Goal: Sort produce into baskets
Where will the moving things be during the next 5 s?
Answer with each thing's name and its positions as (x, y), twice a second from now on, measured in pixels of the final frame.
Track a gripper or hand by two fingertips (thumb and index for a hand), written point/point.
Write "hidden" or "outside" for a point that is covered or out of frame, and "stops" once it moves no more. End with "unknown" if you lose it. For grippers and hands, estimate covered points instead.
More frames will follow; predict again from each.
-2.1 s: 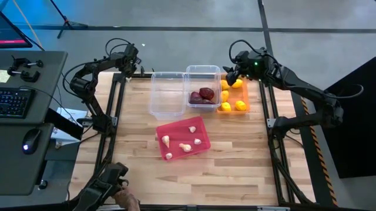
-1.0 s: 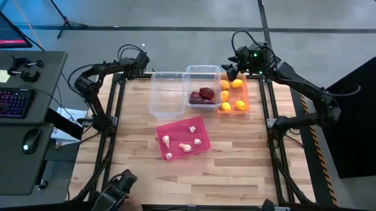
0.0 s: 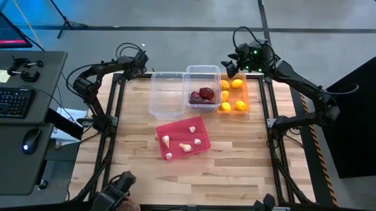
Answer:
small white garlic bulb: hidden hidden hidden (129, 80) (135, 104) (138, 115) (142, 114) hidden (142, 113) stops
robot's left gripper: (130, 77)/(130, 77) (129, 77)/(129, 77) (132, 82)/(132, 82) (128, 74)/(128, 74) (130, 80)/(130, 80) (137, 70)/(137, 70) (149, 93)/(150, 93) (132, 106)/(138, 112) (137, 111)/(139, 119) (139, 106)/(140, 114) (137, 106)/(137, 115)
robot's right gripper: (221, 63)/(228, 57) (221, 64)/(227, 59) (221, 65)/(227, 59) (221, 65)/(227, 59) (221, 65)/(227, 59) (221, 64)/(227, 58) (220, 63)/(225, 57) (211, 63)/(214, 60) (203, 79)/(206, 76) (203, 84)/(207, 80) (203, 83)/(207, 79)

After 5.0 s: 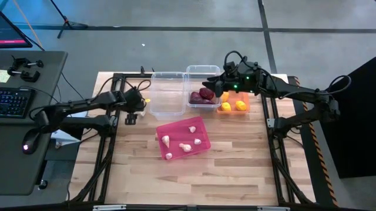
small white garlic bulb: (142, 113) hidden hidden hidden (146, 83) (159, 101) (179, 134) (188, 136) (193, 137) stops
robot's left gripper: (137, 106)/(137, 115) (142, 108)/(140, 116) (144, 108)/(142, 117) (141, 107)/(141, 108) (131, 76)/(133, 78) (163, 106)/(164, 109) (178, 129)/(179, 136) (159, 96)/(163, 104) (155, 100)/(155, 100) (151, 108)/(151, 108) (151, 109)/(151, 109)
robot's right gripper: (203, 83)/(207, 79) (204, 81)/(208, 78) (202, 82)/(207, 79) (200, 82)/(204, 78) (204, 76)/(207, 70) (210, 80)/(213, 73) (210, 83)/(213, 75) (226, 85)/(229, 77) (240, 104)/(241, 104) (236, 111)/(236, 111) (235, 117)/(235, 117)

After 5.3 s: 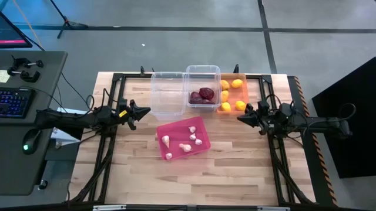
robot's right gripper: (237, 118)/(237, 118) (235, 129)/(235, 129) (233, 134)/(233, 134) (239, 128)/(239, 128) (238, 130)/(238, 130) (238, 130)/(238, 130) (238, 130)/(238, 130) (238, 130)/(238, 130) (238, 130)/(238, 130) (238, 130)/(238, 130) (237, 125)/(237, 125)

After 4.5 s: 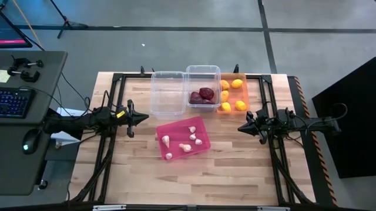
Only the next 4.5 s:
hand on the right: outside outside outside outside outside outside outside (19, 134)/(32, 134) (26, 134)/(37, 134) (28, 133)/(39, 133)

